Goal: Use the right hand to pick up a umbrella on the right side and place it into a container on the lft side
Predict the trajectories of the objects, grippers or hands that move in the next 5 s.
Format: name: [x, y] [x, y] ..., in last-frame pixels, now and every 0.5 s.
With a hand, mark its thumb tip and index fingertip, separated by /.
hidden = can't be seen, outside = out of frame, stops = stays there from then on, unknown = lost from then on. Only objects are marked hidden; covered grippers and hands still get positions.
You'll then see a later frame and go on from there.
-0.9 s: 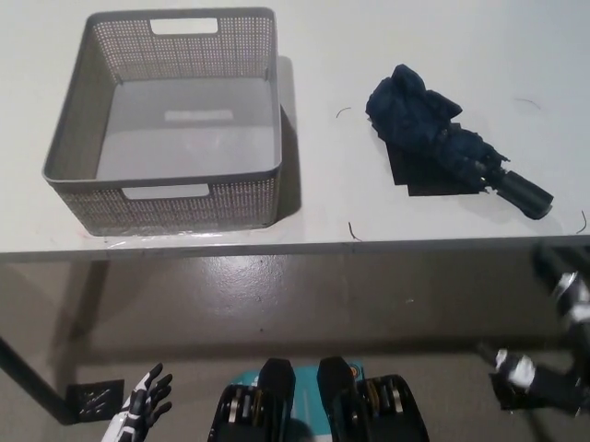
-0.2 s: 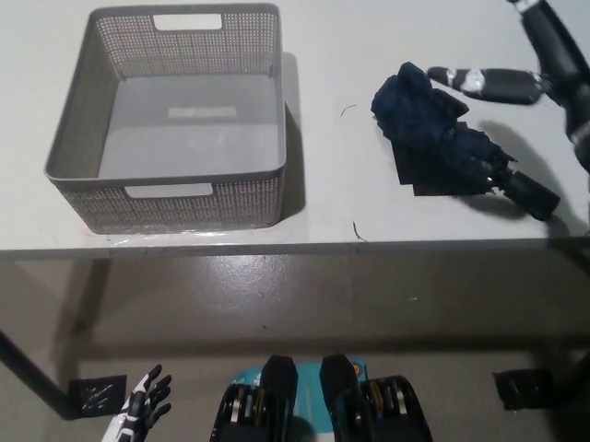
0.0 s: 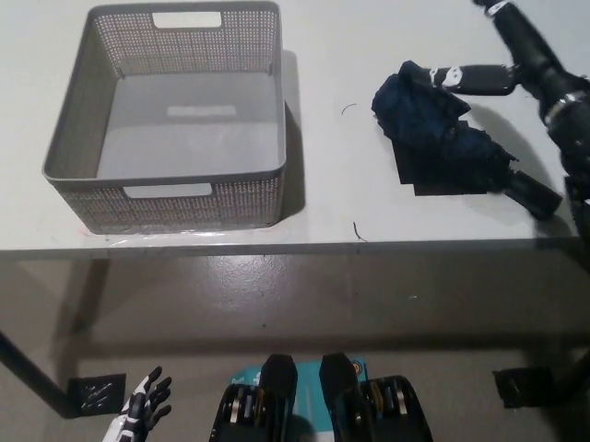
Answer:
navy folded umbrella: [451, 140] [456, 138] [461, 139] [457, 130] [426, 87] hidden [74, 46] [100, 119] [107, 131] [118, 142] [125, 149]
left robot hand: [140, 395] [140, 400] [140, 401] [138, 399] [137, 398] [139, 401] [142, 407] [148, 401] [151, 398] [151, 401] [151, 403]
right robot hand: [413, 76]/[470, 0] [429, 142]/[466, 85] [449, 170]/[470, 126] [453, 158]/[471, 117] [399, 106]/[422, 69] [248, 12]/[269, 2] [87, 77]/[86, 17] [120, 156]/[110, 90] [146, 159]/[152, 72] [193, 105]/[232, 30] [226, 66]/[288, 0]

